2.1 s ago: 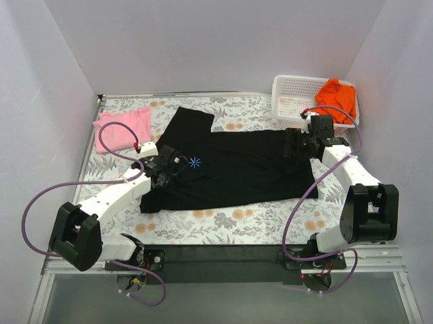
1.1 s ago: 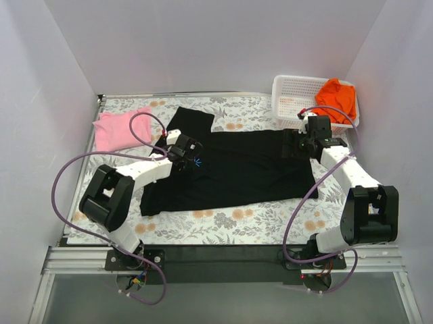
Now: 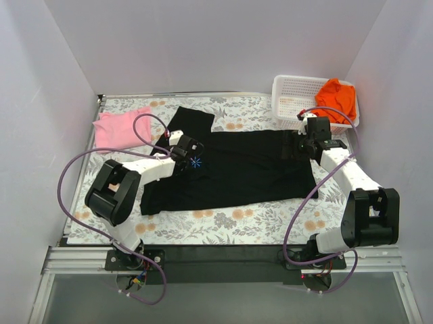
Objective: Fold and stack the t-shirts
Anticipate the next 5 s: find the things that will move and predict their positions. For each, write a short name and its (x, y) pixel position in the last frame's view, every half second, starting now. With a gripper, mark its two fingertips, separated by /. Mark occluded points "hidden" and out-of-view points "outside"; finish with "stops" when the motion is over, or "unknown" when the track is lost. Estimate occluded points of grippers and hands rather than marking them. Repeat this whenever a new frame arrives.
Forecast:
robot's left gripper: (183, 168)/(185, 168) (190, 154)/(192, 154) (189, 151)/(199, 149) (183, 148)/(203, 143) (185, 161)/(196, 158) (185, 164)/(195, 161) (185, 164)/(195, 161) (191, 163)/(192, 163) (204, 149)/(205, 148) (199, 151)/(220, 147) (190, 158)/(212, 154)
robot's right gripper: (281, 154)/(301, 154) (281, 154)/(301, 154) (280, 154)/(301, 154) (279, 155)/(300, 155) (278, 155)/(298, 155) (278, 155)/(299, 155) (278, 155)/(299, 155) (278, 155)/(299, 155) (279, 155)/(300, 155) (279, 155)/(300, 155) (256, 167)/(276, 163)

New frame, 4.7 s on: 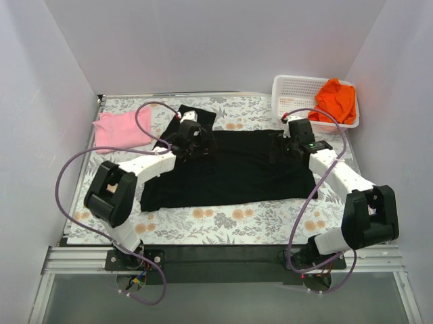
black t-shirt: (222, 165) (222, 165) (218, 166) (214, 168) stops
robot's left gripper: (194, 150)/(216, 146) (186, 173)/(207, 169) (175, 179)/(195, 172) (169, 179)/(189, 171) (164, 177)/(185, 169) (161, 172)/(183, 165) (161, 172)/(183, 165) (161, 172)/(183, 165) (161, 172)/(183, 165) (161, 173)/(183, 165) (163, 168)/(185, 161)
robot's right gripper: (270, 158)/(291, 156) (258, 180)/(278, 175) (254, 188)/(274, 183) (240, 196)/(260, 190) (244, 175)/(266, 168) (260, 153)/(279, 148) (263, 143)/(276, 140) (266, 143)/(275, 142) (271, 144)/(278, 143) (276, 144)/(280, 144) (281, 148)/(283, 148)

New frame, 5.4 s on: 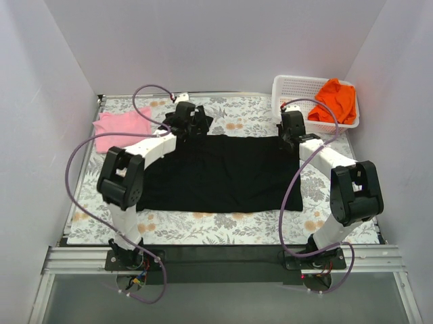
black t-shirt: (214, 170) (214, 170) (214, 170) (214, 170) (214, 170) (214, 169) (215, 174) (216, 179) (216, 182) stops
robot's left gripper: (182, 130)/(204, 125) (187, 124)/(206, 122) (184, 110)/(201, 109) (188, 113)/(198, 113) (189, 113)/(191, 112) (187, 101)/(189, 100) (177, 117)/(178, 117) (165, 134)/(167, 134) (161, 150)/(162, 150) (159, 160)/(161, 160) (151, 167)/(170, 161)
robot's right gripper: (285, 142)/(286, 141) (283, 146)/(285, 146) (283, 146)/(284, 146) (283, 146)/(284, 146) (284, 144)/(285, 144) (291, 141)/(292, 141) (293, 150)/(294, 150) (294, 160)/(296, 160) (304, 163)/(306, 163) (304, 168)/(307, 167) (292, 168)/(316, 167)

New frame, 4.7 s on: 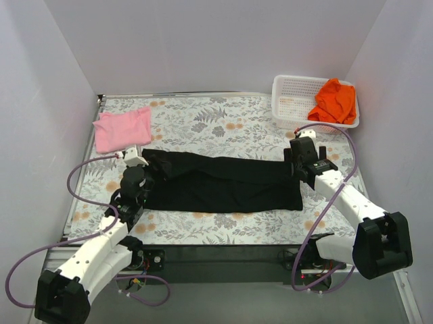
robot's left gripper: (156, 166)/(169, 162) (148, 167)/(168, 159) (139, 170)/(158, 157) (126, 175)/(142, 158) (126, 176)/(142, 159) (126, 175)/(142, 158) (126, 177)/(142, 160) (125, 176)/(141, 159) (127, 177)/(143, 161) stops
robot's right gripper: (295, 169)/(317, 169) (273, 165)/(296, 161) (213, 173)/(229, 161) (166, 184)/(175, 170) (155, 187)/(162, 174) (153, 190)/(154, 187) (152, 203)/(154, 197) (164, 190)/(168, 181) (169, 177)/(176, 166) (172, 184)/(178, 173) (172, 187)/(178, 177)

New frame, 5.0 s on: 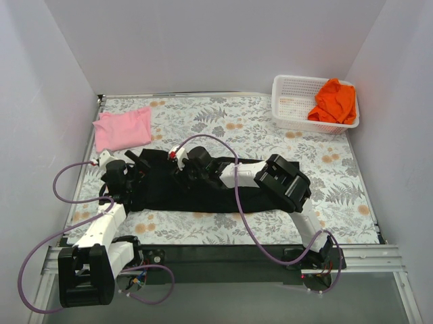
black t-shirt: (213, 183) (213, 183) (213, 183) (213, 183) (214, 183) (215, 183) (218, 179) (221, 178) stops
robot's left gripper: (128, 177)/(145, 161) (129, 178)/(146, 163) (130, 178)/(146, 163) (130, 178)/(147, 163) (135, 176)/(152, 162) (162, 179)/(180, 169) (168, 168)/(186, 158) (178, 158)/(197, 151) (190, 144)/(208, 138) (196, 131)/(215, 127) (196, 126)/(215, 123)
robot's right gripper: (172, 187)/(178, 177) (173, 184)/(174, 182) (180, 188)/(181, 186) (188, 206)/(194, 195) (194, 183)/(203, 171) (225, 171)/(237, 163) (240, 182)/(252, 177) (235, 190)/(247, 185) (225, 203)/(237, 196) (224, 200)/(236, 192) (227, 164)/(242, 158)

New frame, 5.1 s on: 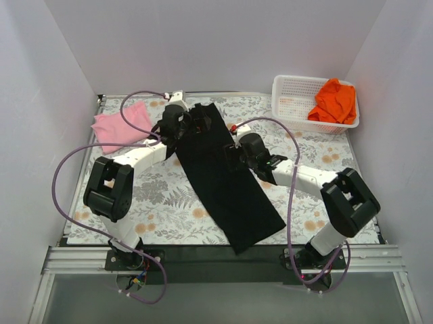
black t-shirt: (221, 178) (221, 176) (220, 173) (218, 168) stops
robot's left gripper: (189, 124)/(210, 120) (182, 148)/(203, 143) (190, 135)/(210, 130) (195, 129)/(214, 125) (191, 127)/(212, 124) (173, 158)/(193, 154) (178, 201)/(198, 196) (184, 224)/(206, 220) (189, 231)/(209, 227) (194, 235)/(208, 232) (197, 238)/(199, 237)
robot's right gripper: (227, 161)/(240, 155) (226, 169)/(238, 163) (226, 169)/(238, 165) (226, 167)/(238, 163) (233, 169)/(248, 164) (237, 188)/(258, 179) (239, 211)/(258, 203) (241, 222)/(260, 215) (235, 233)/(252, 226) (234, 236)/(248, 230) (243, 232)/(246, 231)

